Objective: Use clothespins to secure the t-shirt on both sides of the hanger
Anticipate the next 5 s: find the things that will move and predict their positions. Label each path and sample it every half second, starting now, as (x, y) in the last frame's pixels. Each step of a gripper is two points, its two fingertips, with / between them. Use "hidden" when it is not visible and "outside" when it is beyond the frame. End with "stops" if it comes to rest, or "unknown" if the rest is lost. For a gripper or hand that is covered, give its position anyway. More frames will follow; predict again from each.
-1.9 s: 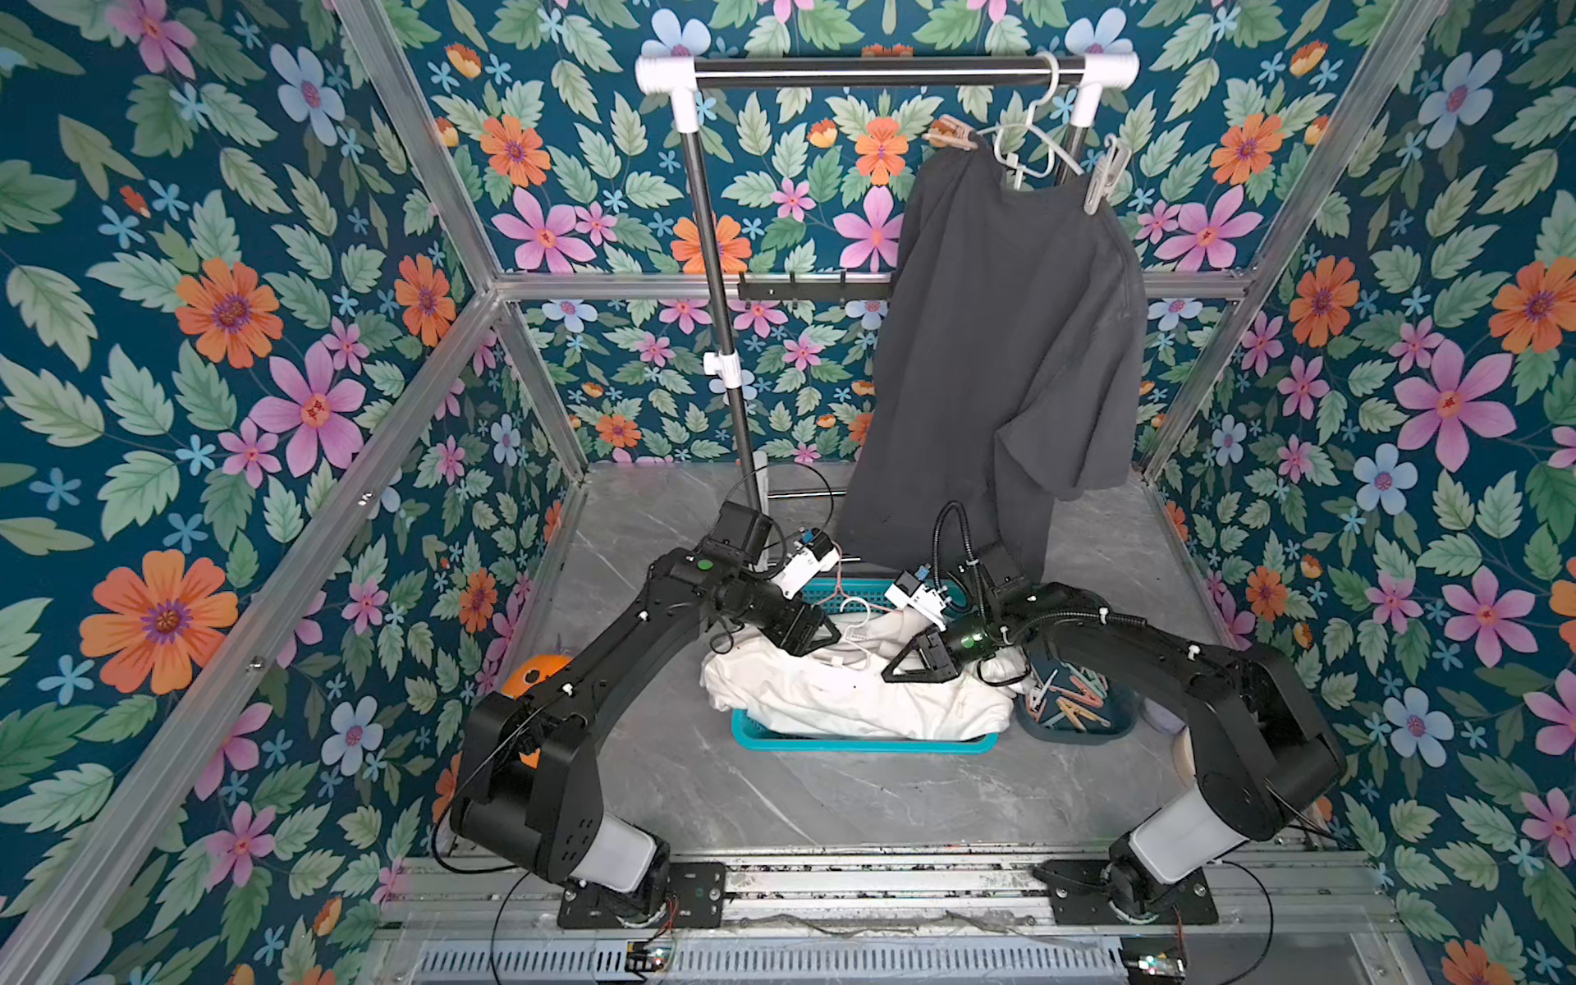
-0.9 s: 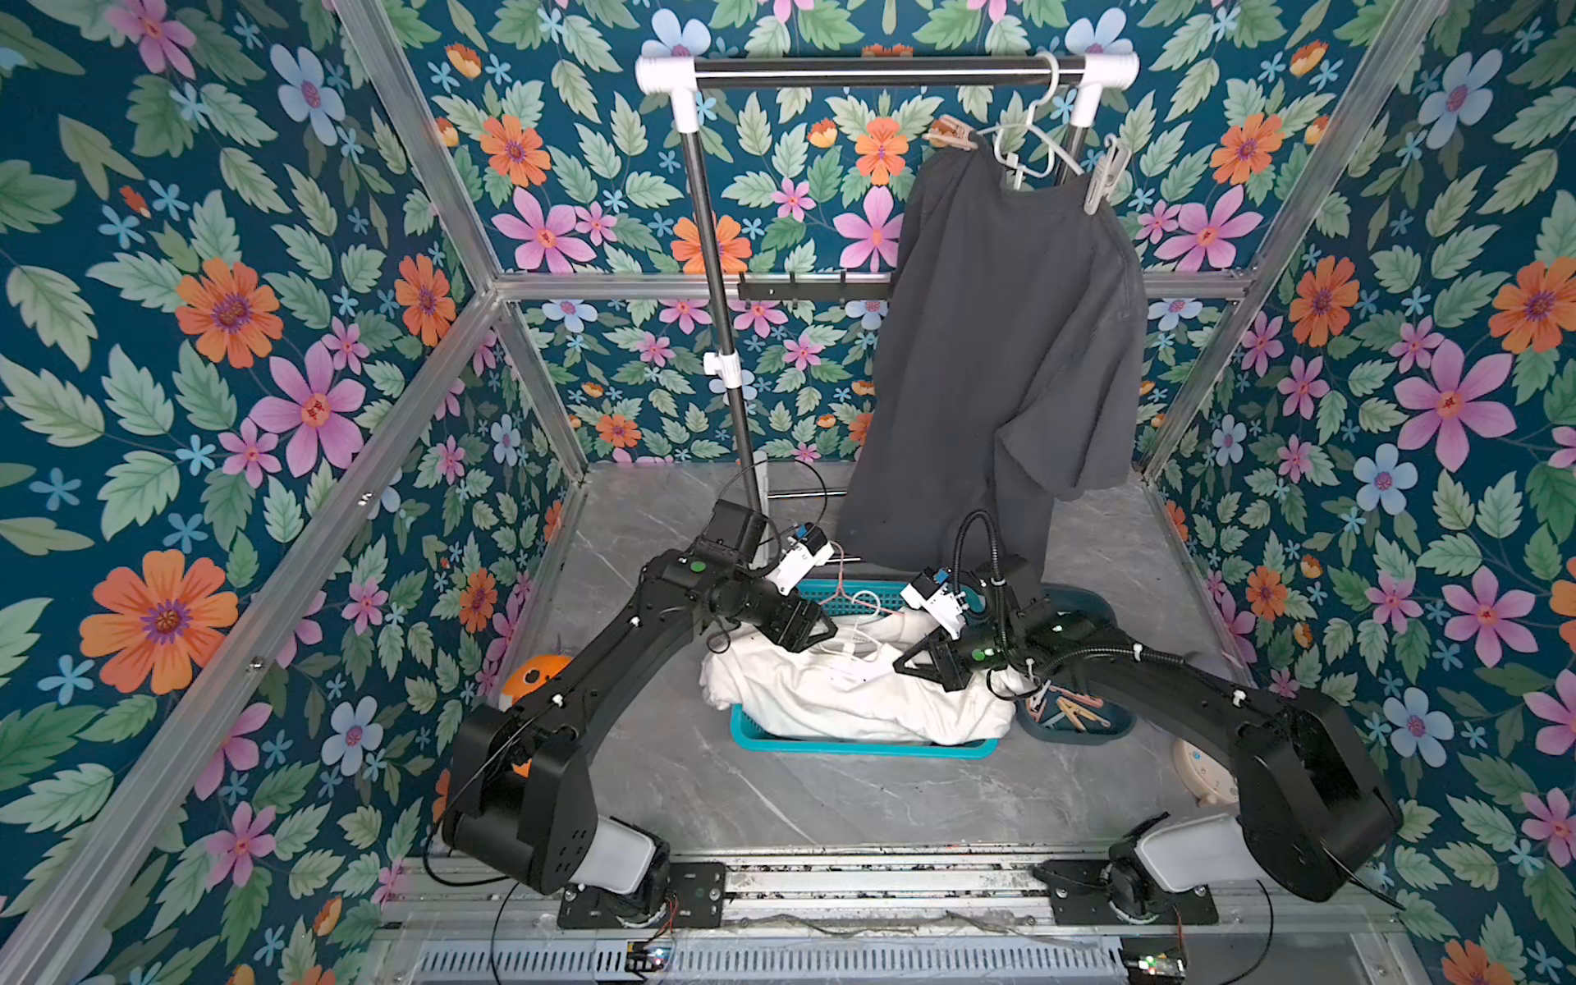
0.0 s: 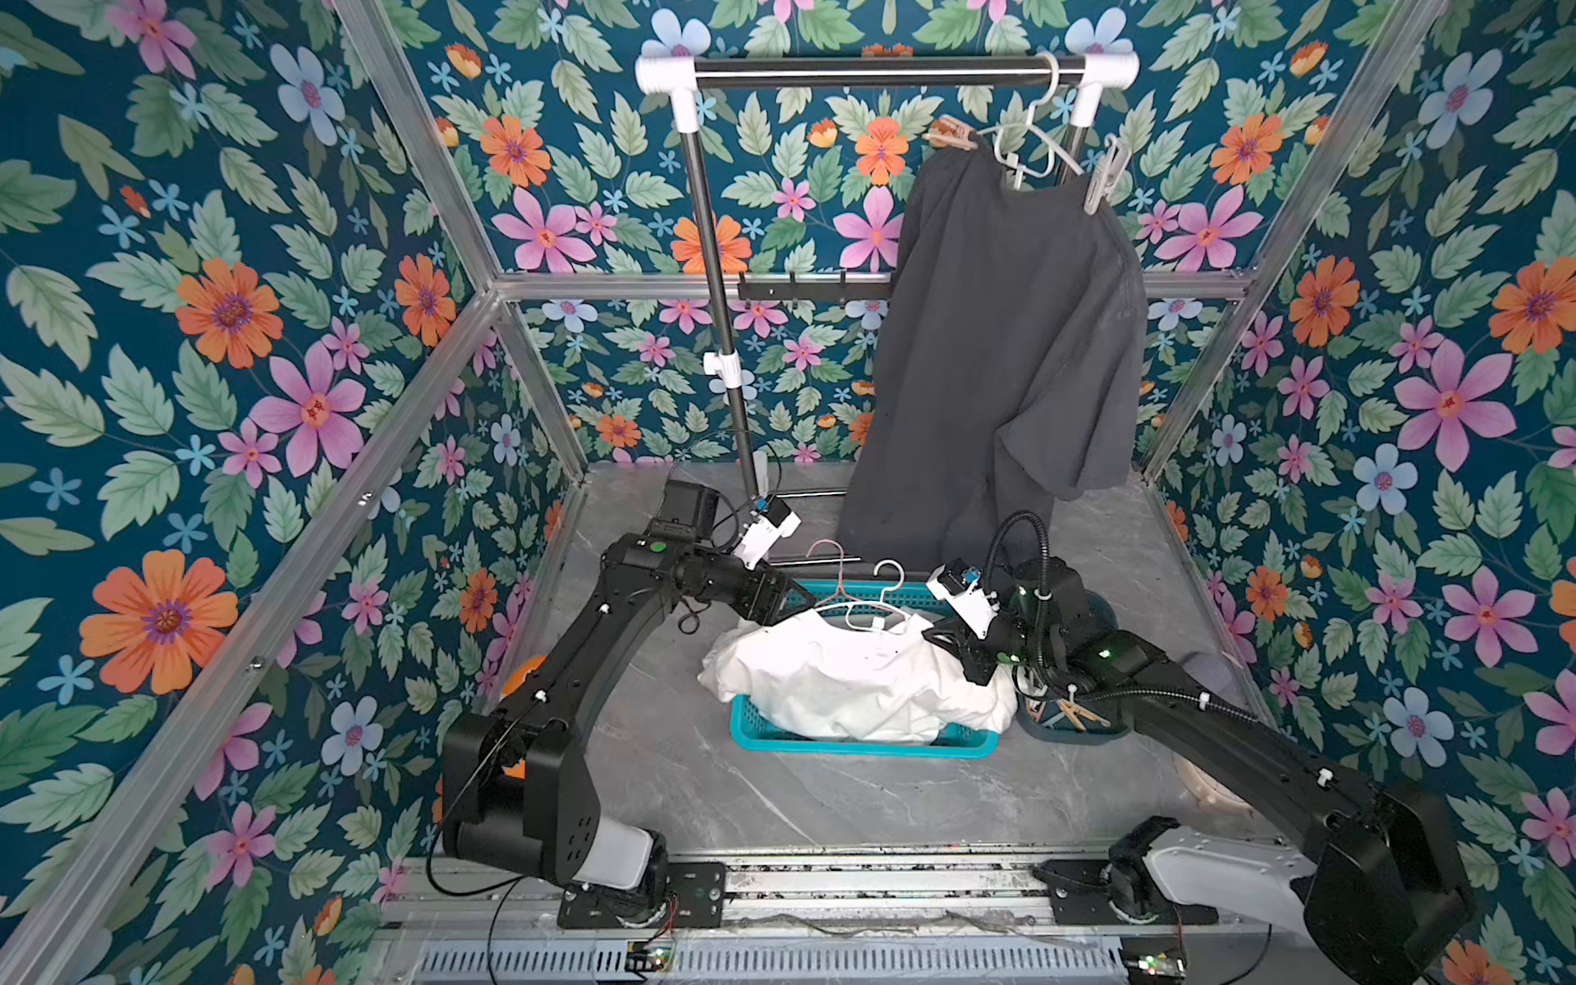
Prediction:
white t-shirt: (855, 675) (856, 668) (858, 661) (861, 656) (863, 650) stops
white plastic hanger: (862, 611) (869, 595) (869, 582) (864, 571) (859, 561) stops
robot's left gripper: (787, 584)/(814, 603) (789, 592)/(811, 607) (810, 607)/(815, 611) (806, 603)/(809, 605) (784, 591)/(788, 595) (791, 587)/(795, 591) (778, 589)/(782, 593) stops
robot's right gripper: (924, 633)/(925, 631) (929, 615)/(931, 613) (931, 604)/(933, 602) (923, 607)/(946, 578) (952, 610)/(984, 591) (1006, 629)/(1047, 628) (1055, 650)/(1097, 665) (1058, 659)/(1085, 669) (1061, 650)/(1085, 659) (1053, 643)/(1077, 651) (1022, 653)/(1047, 659)

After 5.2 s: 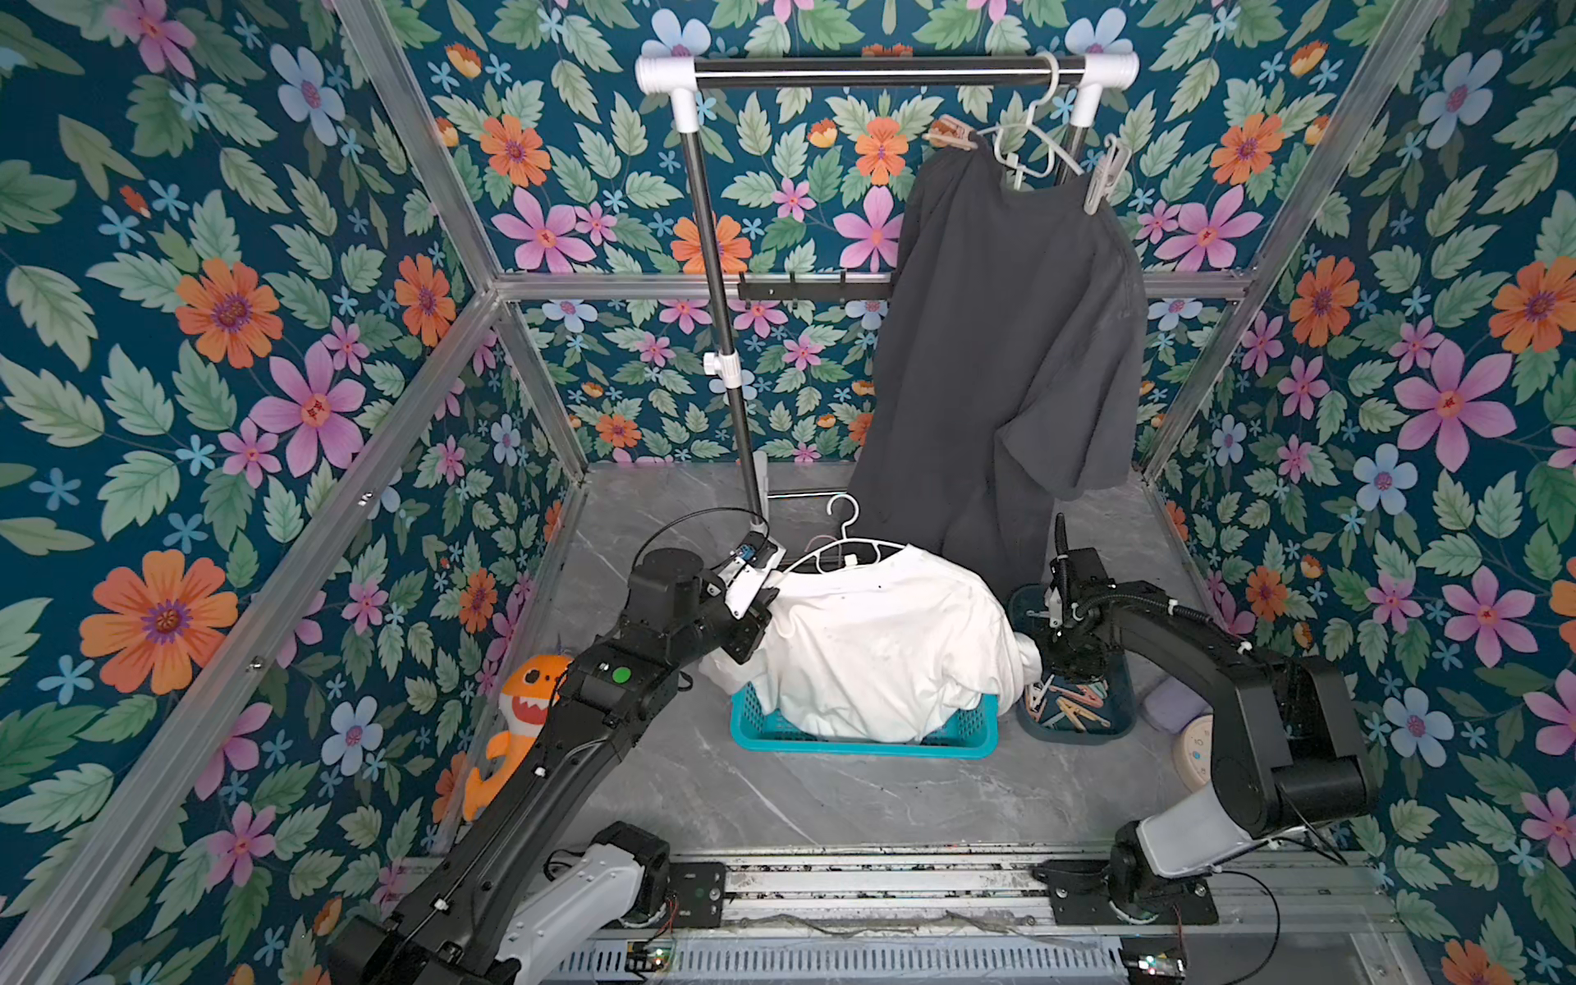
white plastic hanger: (852, 552) (852, 552) (852, 552) (848, 547) (842, 542) (840, 541) stops
robot's left gripper: (772, 589)/(776, 592) (773, 588)/(777, 591) (771, 588)/(775, 591) (771, 587)/(775, 591) (758, 581)/(763, 584) (757, 585)/(761, 589) (756, 582)/(760, 585) (751, 576)/(755, 579) (733, 576)/(738, 580) stops
robot's right gripper: (1025, 665)/(1051, 671) (1032, 665)/(1058, 668) (1032, 668)/(1060, 671) (1042, 647)/(1067, 649) (1025, 652)/(1064, 659) (1016, 654)/(1059, 661) (1044, 657)/(1087, 661) (1029, 642)/(1069, 651) (1015, 644)/(1049, 654) (1021, 670)/(1055, 681) (1027, 674)/(1045, 680)

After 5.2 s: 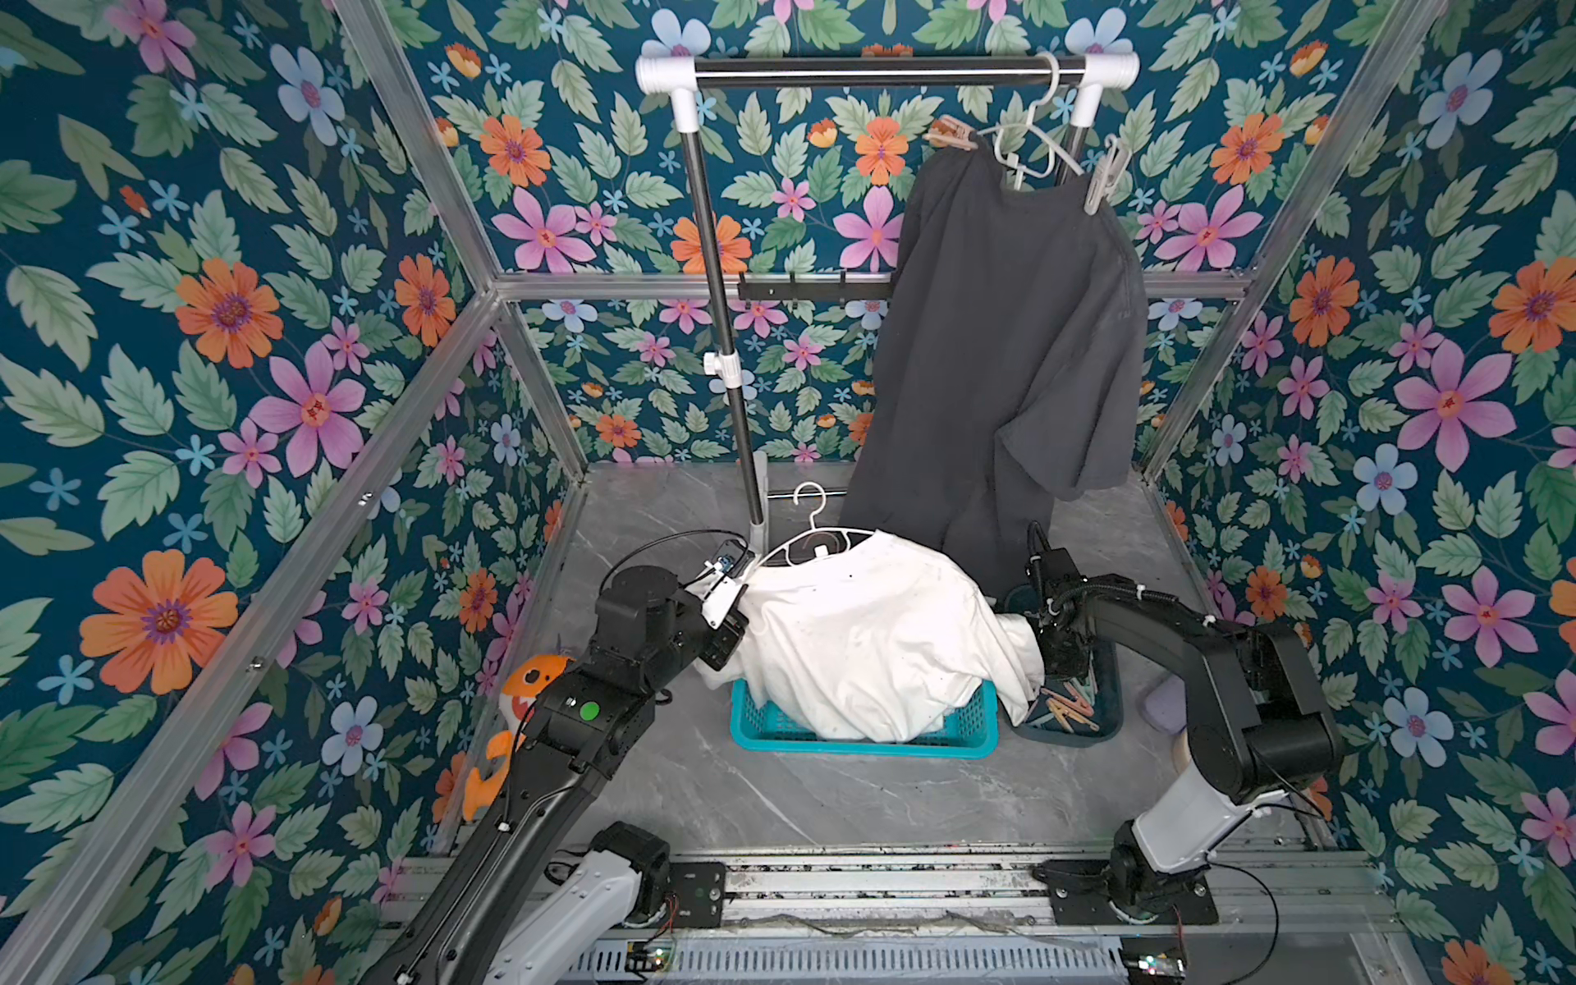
white plastic hanger: (830, 542) (830, 542) (830, 542) (830, 542) (833, 543) (842, 542) (854, 543) (864, 554) stops
white clothespin: hidden hidden hidden hidden hidden (1038, 620) (1042, 604) (1039, 569) (1001, 539) (983, 535) (978, 538)
robot's left gripper: (741, 585)/(745, 588) (740, 585)/(745, 588) (741, 585)/(745, 589) (741, 585)/(746, 589) (744, 585)/(748, 588) (758, 576)/(762, 580) (767, 574)/(771, 578) (779, 578)/(782, 582) (784, 577)/(787, 582) (784, 572)/(788, 577) (783, 564)/(787, 569)
robot's right gripper: (1029, 670)/(1044, 675) (1026, 666)/(1050, 671) (1024, 674)/(1051, 678) (1027, 674)/(1041, 676) (1040, 662)/(1052, 664) (1059, 630)/(1071, 632) (1056, 605)/(1069, 607) (1028, 576)/(1038, 575) (995, 537)/(1001, 533) (980, 533)/(984, 528) (975, 537)/(978, 532)

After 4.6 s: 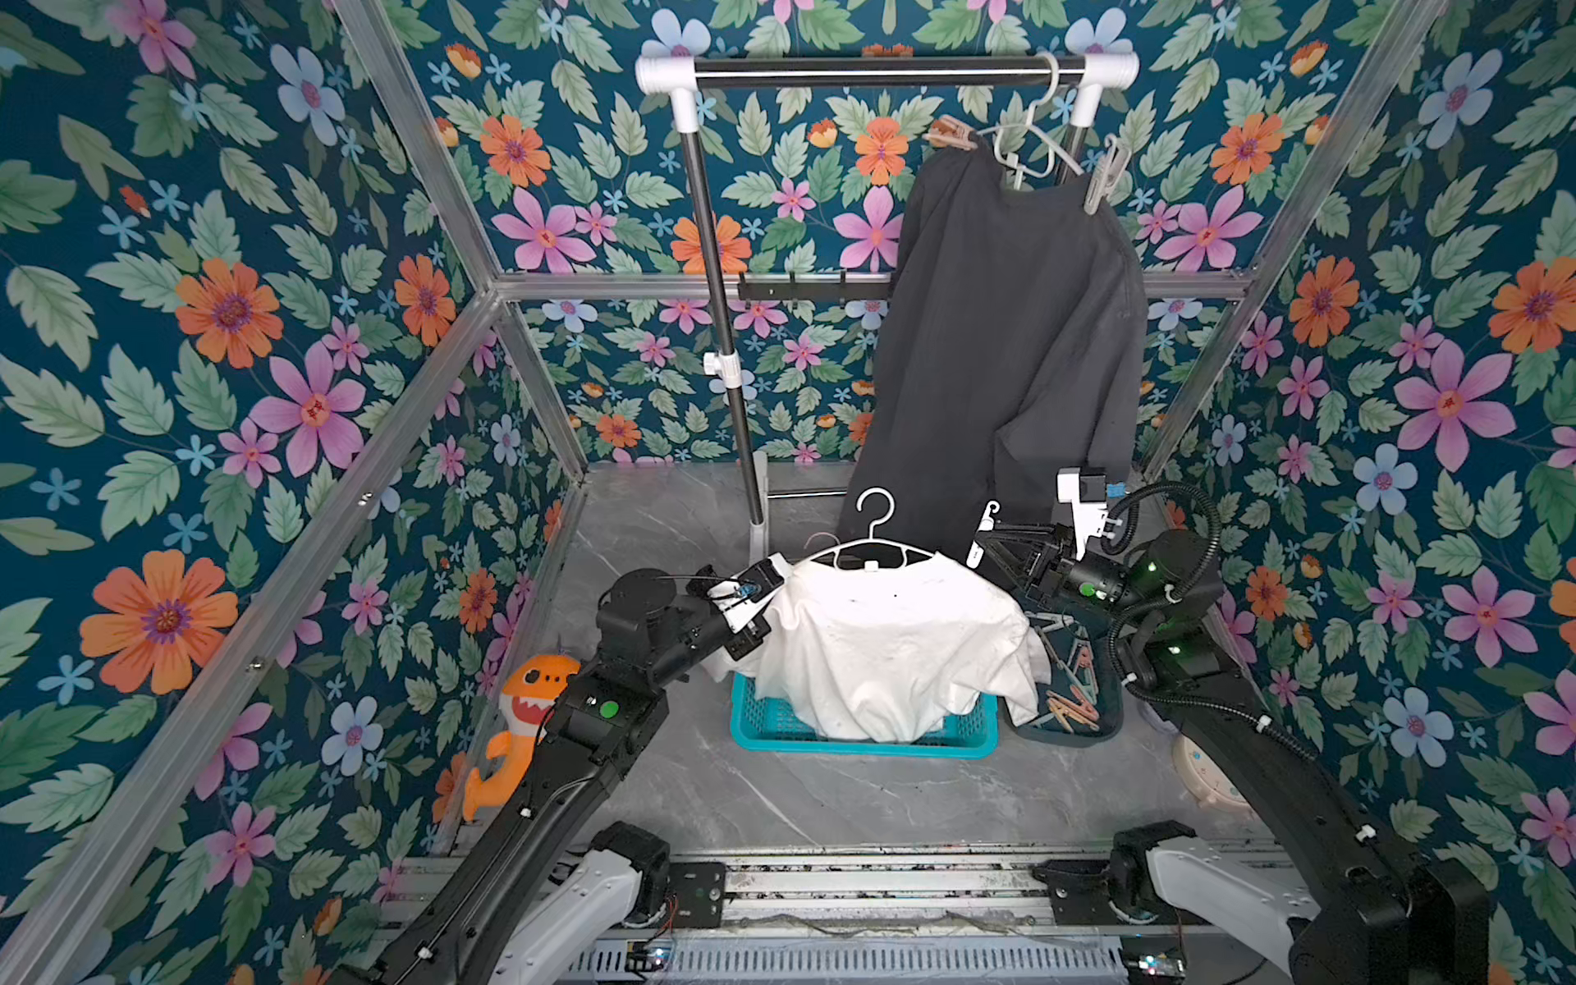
white plastic hanger: (874, 552) (874, 547) (872, 542) (869, 533) (868, 528) (873, 534) (886, 548) (898, 561) (897, 557) (903, 549) (909, 540)
white clothespin: (980, 534) (978, 539) (975, 534) (977, 522) (976, 516) (978, 525) (992, 552) (1006, 580) (1004, 572) (1011, 566) (1019, 559)
robot's left gripper: (784, 571)/(788, 575) (784, 564)/(787, 569) (778, 557)/(782, 562) (777, 552)/(781, 556) (774, 551)/(778, 555) (779, 552)/(782, 557) (801, 565)/(804, 570) (809, 572)/(812, 577) (806, 568)/(809, 573) (807, 562)/(811, 568) (776, 529)/(820, 590)
robot's right gripper: (978, 533)/(981, 528) (975, 538)/(977, 533) (973, 536)/(973, 531) (977, 539)/(977, 533) (983, 556)/(989, 532) (1004, 594)/(1025, 570) (964, 564)/(975, 532) (929, 527)/(933, 501) (913, 513)/(913, 503) (911, 505)/(911, 503) (918, 491)/(918, 489)

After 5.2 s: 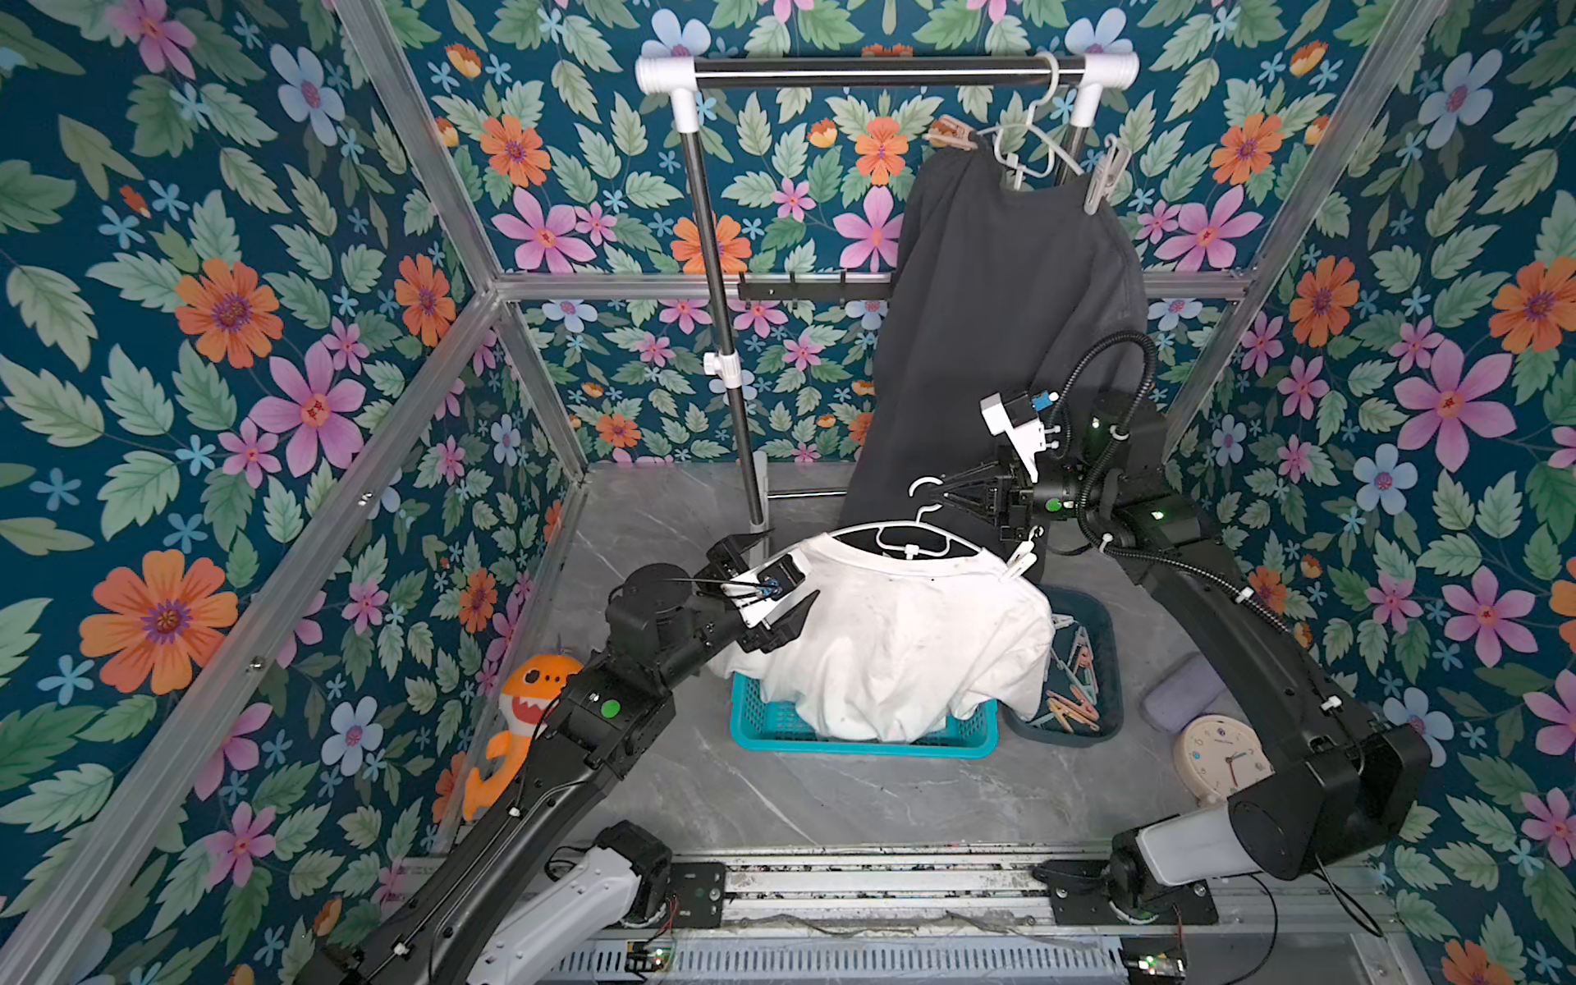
white t-shirt: (896, 635) (897, 632) (898, 628) (899, 625) (899, 621) (899, 621) (897, 620) (894, 619) (889, 617) (879, 613) (872, 610)
white plastic hanger: (911, 537) (917, 532) (923, 526) (928, 520) (924, 512) (923, 510) (918, 510) (911, 510) (902, 509) (879, 502) (862, 503)
white clothespin: (1022, 557) (1030, 552) (1038, 548) (1043, 542) (1040, 529) (1039, 525) (1027, 520) (1012, 514) (994, 505) (963, 480) (942, 479)
robot's left gripper: (774, 532)/(815, 590) (775, 527)/(807, 578) (779, 528)/(807, 576) (796, 530)/(811, 560) (801, 534)/(812, 559) (808, 540)/(811, 547) (803, 537)/(807, 543) (806, 539)/(809, 545) (798, 545)/(802, 550) (781, 544)/(785, 549) (768, 554)/(772, 558)
robot's right gripper: (932, 490)/(932, 487) (950, 481)/(949, 478) (957, 474)/(956, 471) (961, 472)/(961, 469) (960, 461)/(960, 458) (959, 458)/(958, 455) (955, 455)/(954, 452) (955, 452)/(952, 441) (978, 465)/(984, 428) (1007, 559)/(1037, 548) (1048, 616)/(1087, 621)

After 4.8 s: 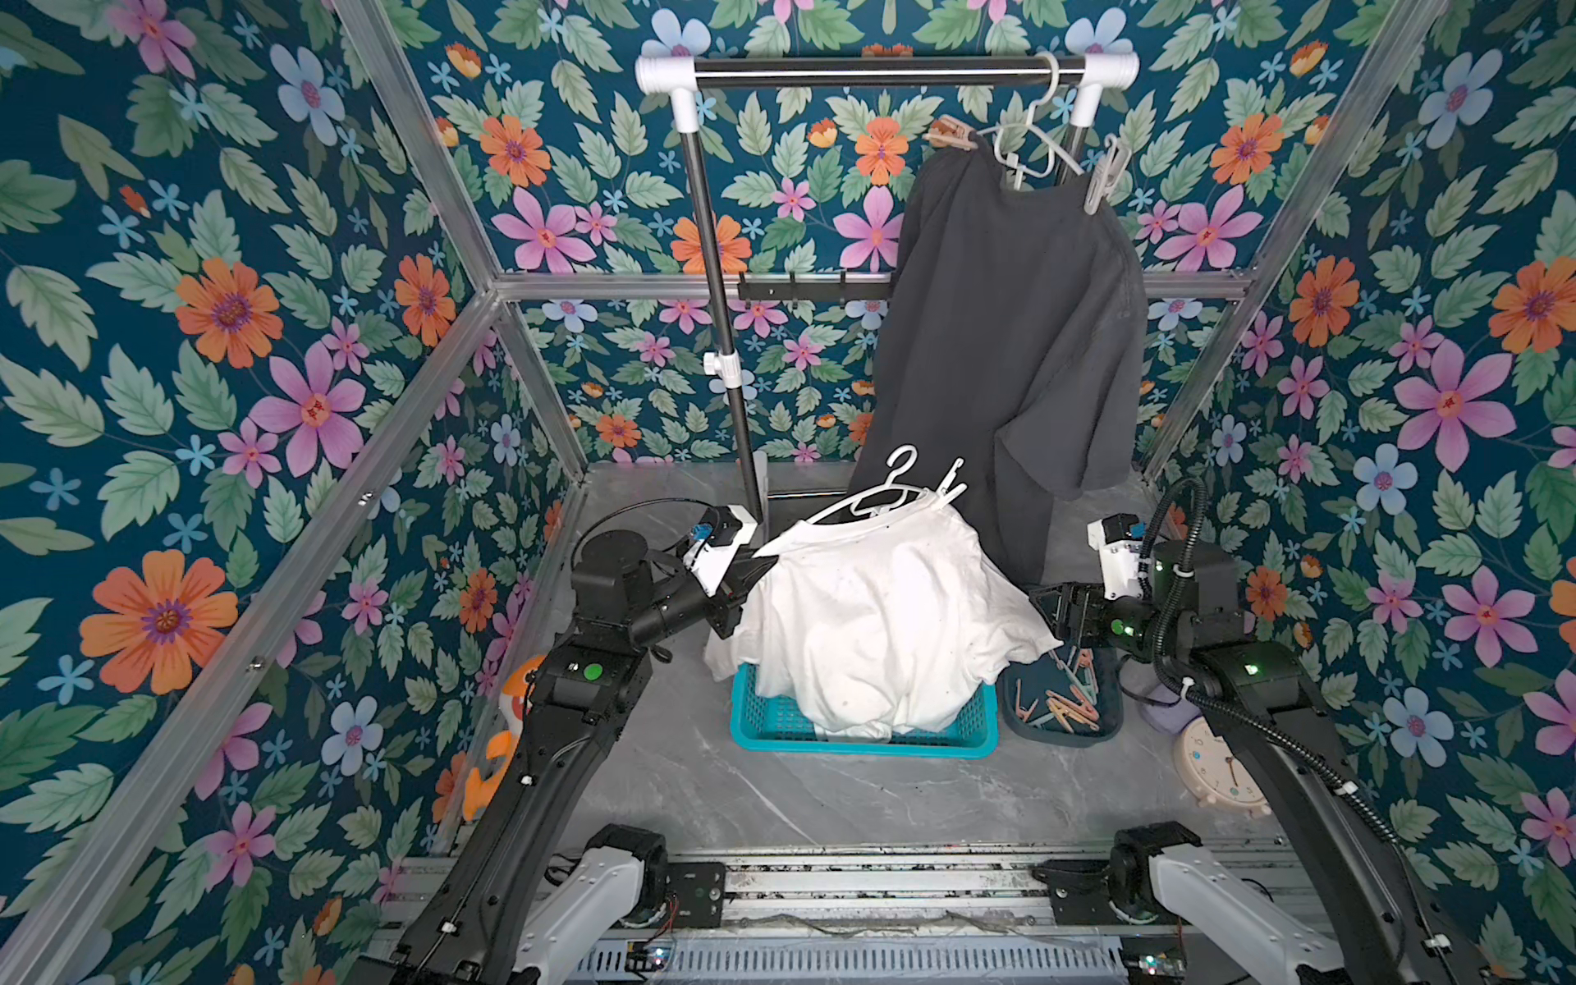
robot's right gripper: (1031, 595)/(1067, 596) (1082, 639)/(1120, 651) (1060, 643)/(1097, 658) (1035, 641)/(1073, 656) (1022, 670)/(1063, 686) (1025, 708)/(1067, 725) (1017, 665)/(1056, 679) (1018, 658)/(1056, 671) (1034, 647)/(1071, 657) (1043, 630)/(1071, 635) (1035, 639)/(1064, 643)

